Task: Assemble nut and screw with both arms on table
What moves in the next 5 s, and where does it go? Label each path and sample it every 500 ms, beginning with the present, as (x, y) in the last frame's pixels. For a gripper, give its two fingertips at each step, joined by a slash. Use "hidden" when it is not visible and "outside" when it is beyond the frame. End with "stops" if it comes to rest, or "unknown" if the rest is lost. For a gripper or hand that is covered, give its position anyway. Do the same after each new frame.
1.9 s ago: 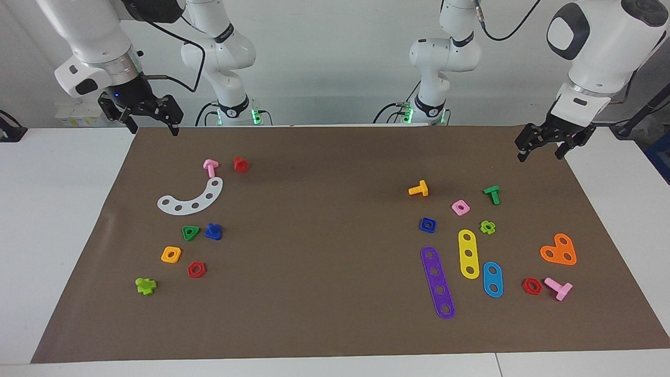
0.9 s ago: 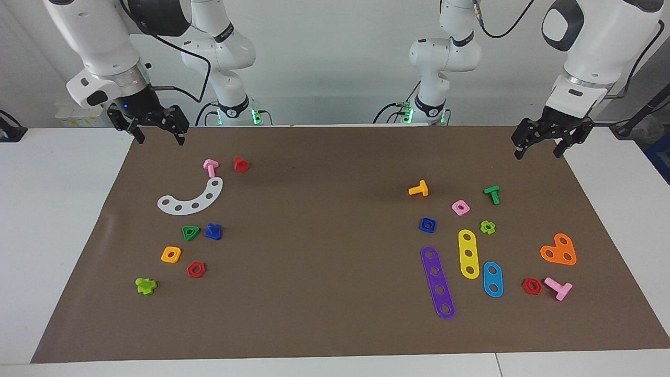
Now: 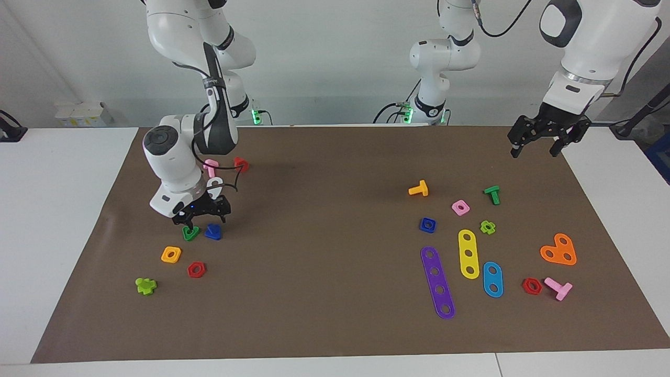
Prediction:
blue screw: (214, 231) (213, 231) (212, 232) (225, 226) (278, 218) (338, 221) (357, 231) stops
robot's left gripper: (517, 154)/(554, 153) (527, 154)/(563, 152) (530, 154)/(565, 152) (523, 155)/(559, 153) (504, 157)/(537, 158) (470, 182)/(500, 185) (445, 200)/(473, 204) (426, 215)/(451, 221) (422, 222)/(445, 231) (420, 222)/(441, 231) (419, 222)/(439, 231)
robot's right gripper: (192, 227)/(222, 221) (203, 230)/(219, 226) (208, 229)/(214, 228) (209, 226)/(215, 225) (281, 213)/(287, 213) (342, 215)/(348, 215) (356, 228)/(362, 228) (354, 225)/(365, 225) (321, 211)/(353, 213) (227, 191)/(262, 195) (154, 160)/(191, 163)

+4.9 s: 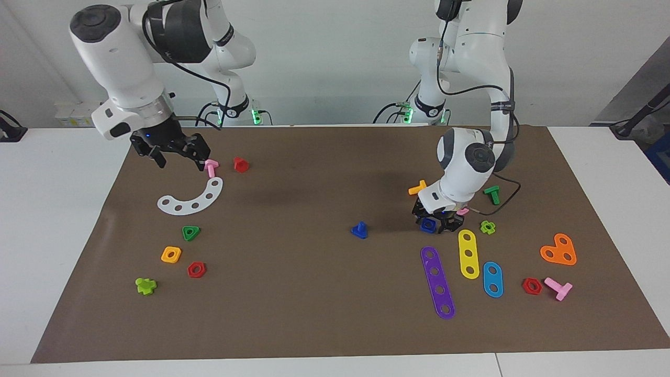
blue square nut: (427, 225) (428, 225) (429, 225) (426, 227) (392, 220) (367, 218) (363, 221) (362, 225) stops
robot's left gripper: (419, 222)/(439, 231) (419, 222)/(438, 231) (422, 224)/(435, 230) (420, 227)/(434, 231) (384, 220)/(399, 222) (357, 218)/(372, 219) (356, 223)/(370, 224) (356, 226)/(371, 226) (357, 228)/(371, 228) (351, 226)/(380, 227) (452, 226)/(483, 223)
robot's right gripper: (166, 166)/(202, 169) (135, 151)/(170, 152) (118, 116)/(157, 117) (140, 119)/(178, 121) stops

